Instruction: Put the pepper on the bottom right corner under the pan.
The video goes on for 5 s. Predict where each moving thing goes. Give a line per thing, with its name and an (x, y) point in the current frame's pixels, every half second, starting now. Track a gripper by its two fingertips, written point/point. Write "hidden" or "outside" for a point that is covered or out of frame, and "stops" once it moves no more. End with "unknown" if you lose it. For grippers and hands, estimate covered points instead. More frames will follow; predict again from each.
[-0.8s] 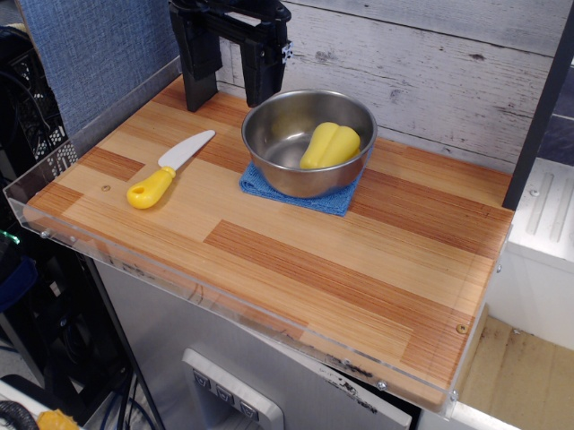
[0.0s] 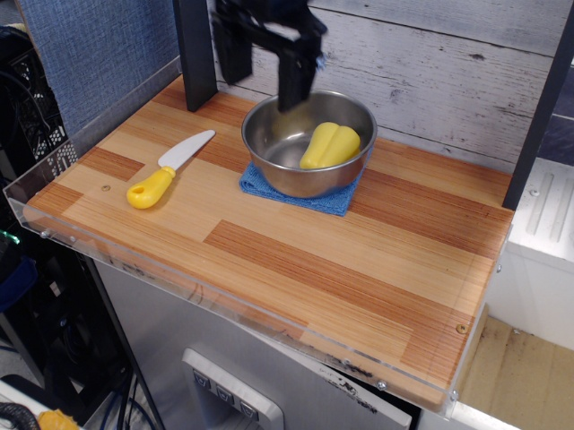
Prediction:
yellow bell pepper: (330, 149) (330, 149) (330, 149) (329, 149) (328, 150) (326, 150) (313, 148) (348, 144) (384, 140) (384, 229) (357, 288)
black robot gripper: (234, 82)/(288, 109) (248, 101)/(299, 129) (262, 121)/(311, 149) (279, 133)/(326, 161) (297, 141)/(343, 169) (296, 161)/(342, 180) (283, 159)/(328, 177) (310, 154)/(365, 180) (338, 150)/(403, 183) (342, 233)/(401, 273) (315, 289)/(368, 331)

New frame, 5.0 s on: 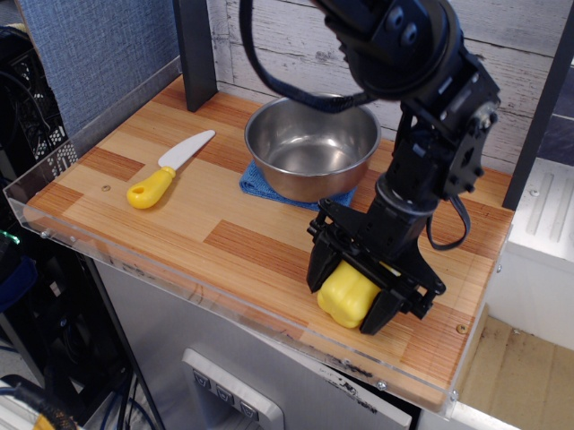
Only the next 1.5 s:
black robot gripper: (315, 289)/(368, 331) (311, 301)/(365, 347) (297, 298)/(357, 347) (275, 223)/(347, 271)

